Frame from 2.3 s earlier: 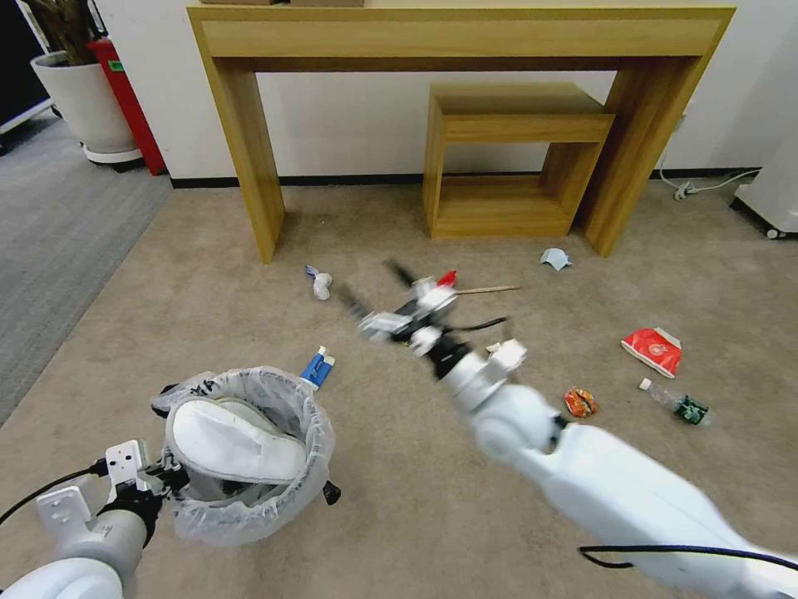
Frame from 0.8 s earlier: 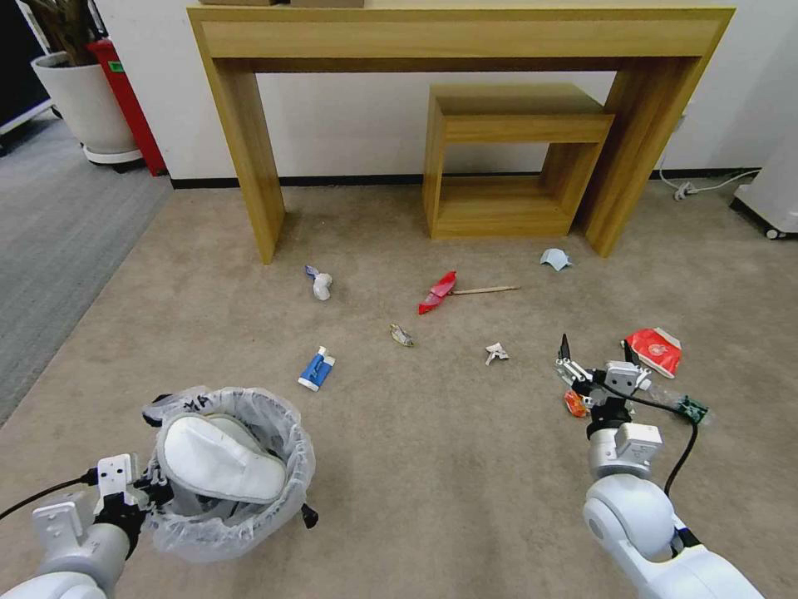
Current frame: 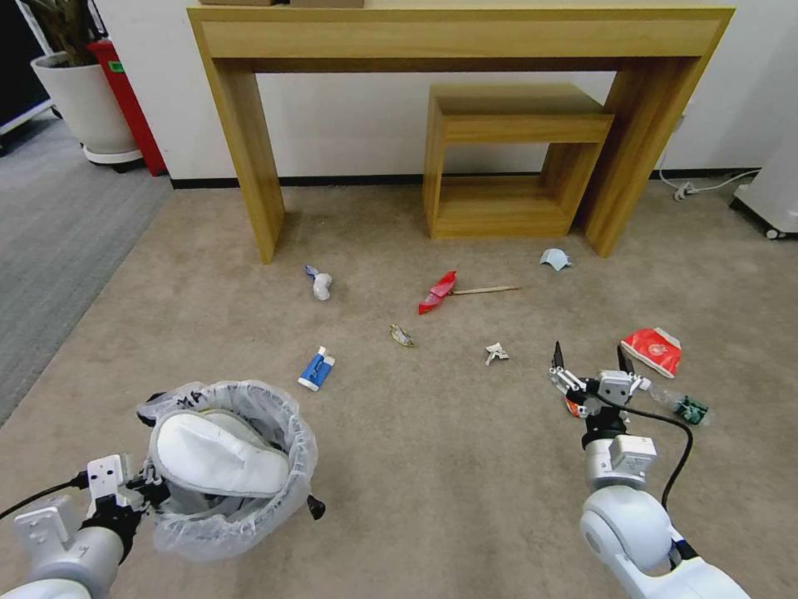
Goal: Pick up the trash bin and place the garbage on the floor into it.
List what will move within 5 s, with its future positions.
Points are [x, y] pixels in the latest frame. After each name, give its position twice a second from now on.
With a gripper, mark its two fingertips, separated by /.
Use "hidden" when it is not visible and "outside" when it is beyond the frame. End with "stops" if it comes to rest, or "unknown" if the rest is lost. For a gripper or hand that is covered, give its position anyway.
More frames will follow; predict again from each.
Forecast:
blue and white paper cup: [317, 368] [317, 368] [318, 368] [332, 369] [350, 369] [349, 369] [348, 381] [346, 393] [344, 414] [343, 424] [343, 424]
crumpled yellow wrapper: [401, 336] [401, 336] [402, 336] [416, 336] [433, 337] [431, 337] [432, 347] [433, 357] [435, 373] [436, 382] [436, 382]
robot's right gripper: [620, 350]/[558, 344] [617, 350]/[556, 345] [612, 349]/[550, 345] [608, 350]/[547, 346] [605, 352]/[545, 348] [602, 356]/[541, 352] [600, 357]/[540, 354] [599, 355]/[539, 352] [590, 355]/[531, 353] [583, 355]/[525, 352] [582, 358]/[524, 355]

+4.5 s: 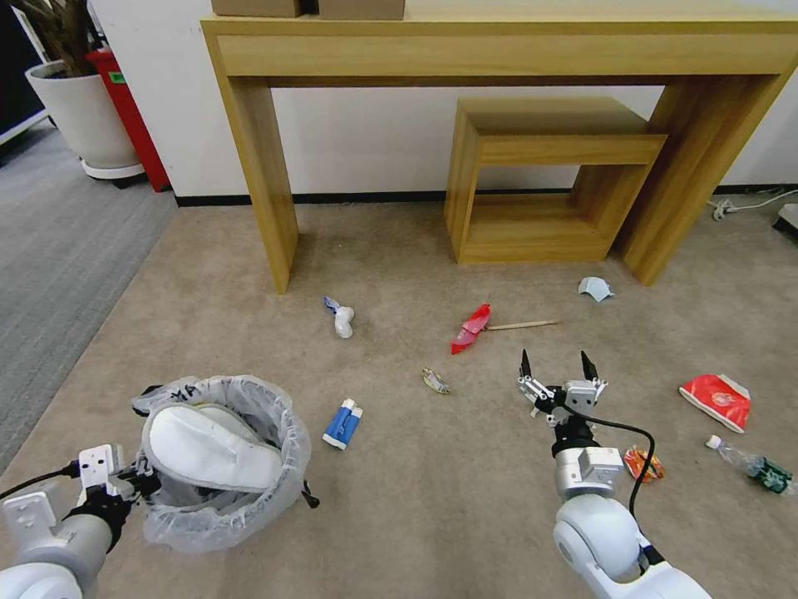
blue and white paper cup: [343, 424] [343, 424] [351, 424] [359, 424] [363, 429] [362, 441] stops
crumpled yellow wrapper: [436, 382] [436, 382] [444, 382] [451, 382] [455, 385] [456, 394] stops
robot's right gripper: [583, 355]/[525, 352] [582, 358]/[524, 355] [582, 358]/[523, 355] [581, 359]/[522, 356] [578, 361]/[520, 358] [571, 362]/[513, 359] [508, 396]/[460, 387] [413, 429]/[369, 422] [400, 441]/[357, 437] [391, 445]/[352, 444] [370, 447]/[348, 448]

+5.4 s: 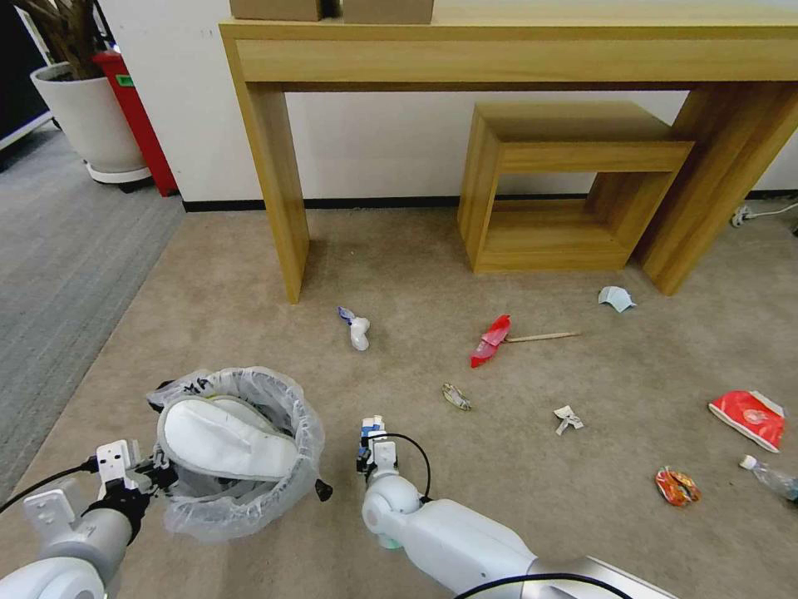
trash bin with plastic liner: [239, 453] [235, 452] [236, 452] [236, 452] [232, 447] [232, 448] [231, 449] [231, 452] [233, 452] [241, 442] [251, 428]
blue and white paper cup: [372, 441] [370, 394] [334, 326] [242, 362] [212, 404] [220, 418] [235, 430] [258, 444] [270, 451] [276, 443] [286, 432]
white slipper: [229, 441] [225, 439] [226, 439] [227, 439] [222, 436] [224, 441] [221, 445] [222, 456] [224, 461] [230, 452] [238, 439]
robot's left gripper: [179, 442]/[179, 441] [173, 444]/[174, 444] [176, 443]/[176, 443] [177, 442]/[178, 442] [176, 438]/[176, 438] [175, 437]/[176, 437] [175, 440]/[176, 440] [174, 444]/[175, 444] [169, 445]/[169, 444] [182, 424]/[183, 423] [190, 414]/[191, 414]
robot's right gripper: [373, 447]/[367, 448] [376, 404]/[376, 404] [346, 320]/[346, 320] [249, 374]/[248, 375] [219, 421]/[219, 421] [230, 427]/[226, 430] [249, 413]/[215, 438] [271, 392]/[215, 429] [335, 304]/[282, 320] [580, 249]/[524, 243] [698, 310]/[630, 292]

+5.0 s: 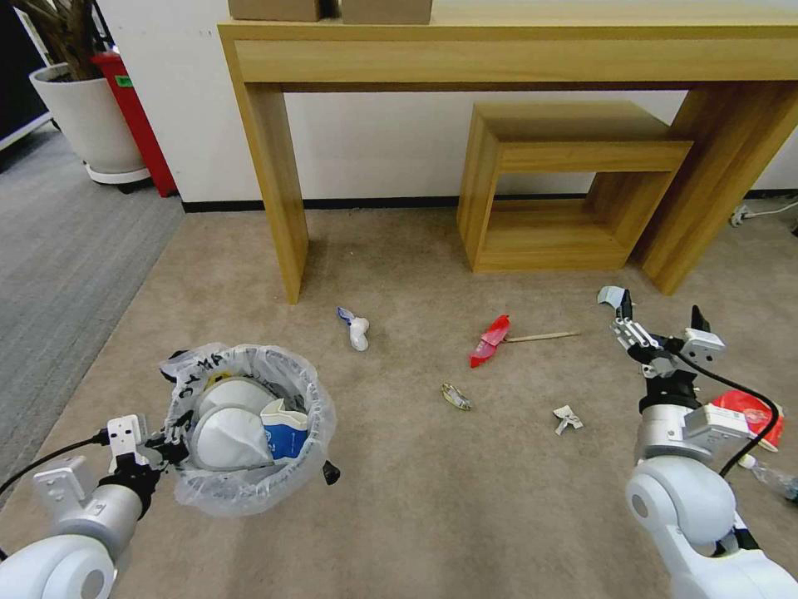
trash bin with plastic liner: [251, 428] [250, 428] [243, 431] [238, 434] [236, 435] [233, 436] [233, 437] [233, 438] [232, 441] [231, 442] [226, 446]
blue and white paper cup: [286, 432] [285, 431] [279, 434] [274, 436] [271, 437] [268, 438] [267, 439] [267, 441] [267, 443] stops
crumpled yellow wrapper: [456, 397] [456, 397] [456, 397] [458, 404] [459, 417] [461, 429] [465, 453] [470, 474] [473, 485] stops
white slipper: [238, 439] [237, 439] [232, 442] [228, 445] [226, 446] [223, 447] [222, 448] [222, 450] [222, 451] [221, 453] [218, 458]
robot's left gripper: [190, 414]/[191, 414] [188, 416]/[189, 416] [182, 420]/[183, 420] [174, 425]/[175, 425] [170, 424]/[171, 424] [171, 423]/[171, 423] [170, 422]/[171, 422] [171, 426]/[171, 425] [171, 429]/[172, 429] [169, 432]/[170, 431] [166, 438]/[167, 437]
robot's right gripper: [698, 310]/[630, 292] [693, 327]/[624, 309] [688, 331]/[619, 315] [675, 327]/[606, 314] [673, 326]/[605, 313] [669, 327]/[601, 314] [667, 326]/[599, 313] [664, 328]/[596, 316] [647, 331]/[583, 320] [603, 344]/[546, 339] [539, 415]/[490, 417]

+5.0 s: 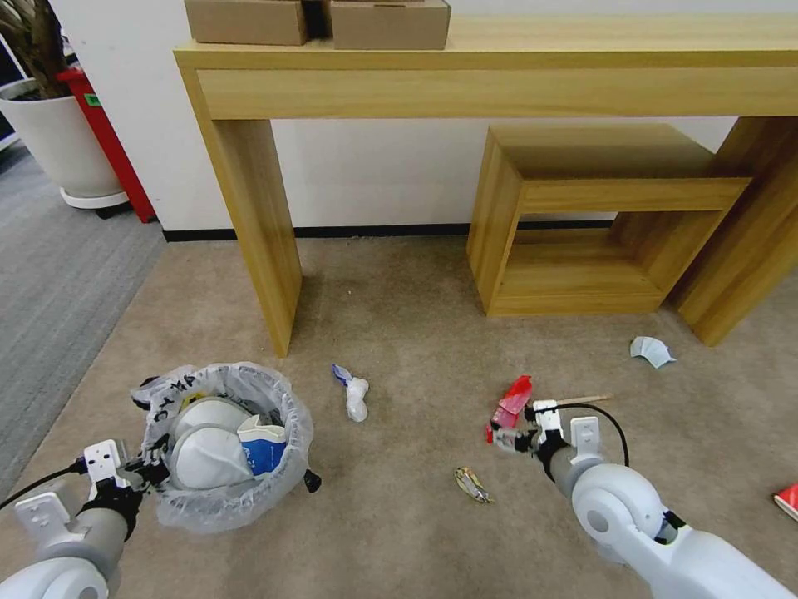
trash bin with plastic liner: [226, 446] [226, 446] [228, 444] [229, 443] [230, 441] [231, 439] [233, 447] [235, 455] [239, 461] [243, 458] [237, 449]
blue and white paper cup: [262, 447] [262, 447] [264, 446] [265, 443] [266, 441] [267, 439] [269, 447] [271, 454] [276, 459] [278, 457] [276, 449]
crumpled yellow wrapper: [473, 485] [473, 485] [473, 485] [473, 484] [473, 482] [473, 480] [455, 427] [437, 374] [404, 321] [293, 356] [228, 393]
white slipper: [218, 458] [218, 458] [222, 457] [223, 455] [224, 453] [224, 452] [226, 459] [227, 466] [231, 470] [234, 469] [233, 462]
robot's left gripper: [166, 438]/[167, 437] [167, 438]/[167, 438] [169, 437]/[169, 437] [169, 437]/[169, 437] [170, 434]/[170, 434] [171, 433]/[171, 432] [165, 442]/[165, 441] [167, 448]/[168, 448] [177, 447]/[178, 447] [181, 446]/[182, 446] [178, 439]/[179, 439]
robot's right gripper: [539, 415]/[490, 417] [536, 468]/[492, 484] [515, 485]/[473, 503] [505, 481]/[465, 499] [488, 483]/[464, 494] [474, 485]/[471, 486] [461, 440]/[461, 440] [446, 391]/[446, 391] [402, 329]/[402, 329] [292, 369]/[291, 369] [234, 401]/[234, 401]

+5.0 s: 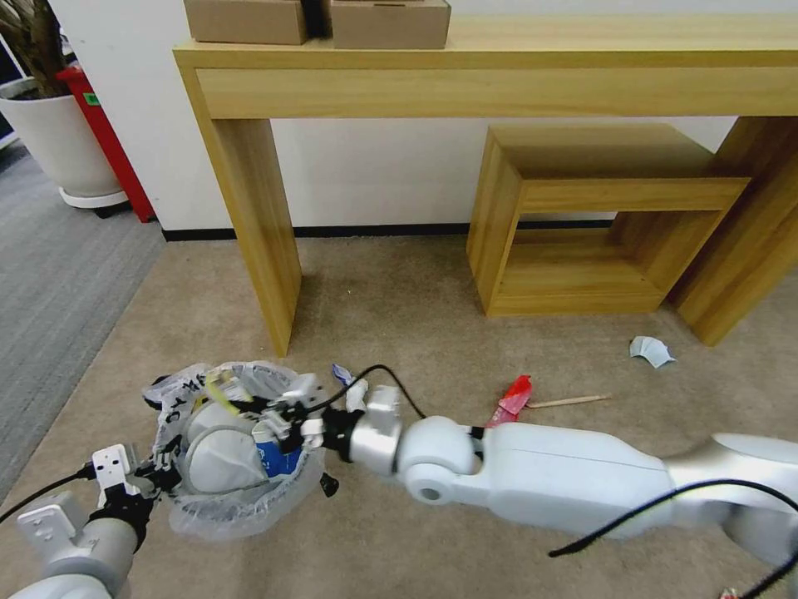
trash bin with plastic liner: [237, 449] [236, 449] [235, 448] [234, 451] [233, 455] [238, 439] [230, 439] [218, 444] [206, 449] stops
blue and white paper cup: [276, 449] [274, 448] [273, 446] [272, 448] [271, 452] [275, 436] [267, 436] [256, 441] [244, 447] stops
crumpled yellow wrapper: [228, 393] [246, 419] [264, 446] [273, 463] [272, 466] [276, 454] [267, 453] [254, 457] [242, 461] stops
white slipper: [233, 462] [232, 461] [231, 461] [228, 463] [226, 466] [230, 451] [221, 451] [210, 456] [198, 462] stops
robot's left gripper: [178, 439]/[179, 439] [179, 433]/[179, 433] [177, 435]/[178, 435] [174, 441]/[174, 441] [172, 441]/[173, 441] [176, 426]/[177, 426] [180, 419]/[180, 419] [169, 431]/[170, 431] [145, 443]/[146, 442] stops
robot's right gripper: [234, 401]/[234, 401] [215, 414]/[211, 419] [243, 397]/[216, 428] [287, 358]/[240, 397] [421, 270]/[375, 283] [533, 262]/[483, 263] [663, 279]/[596, 277] [661, 313]/[595, 309] [652, 317]/[587, 313] [640, 324]/[576, 320] [635, 328]/[572, 324]

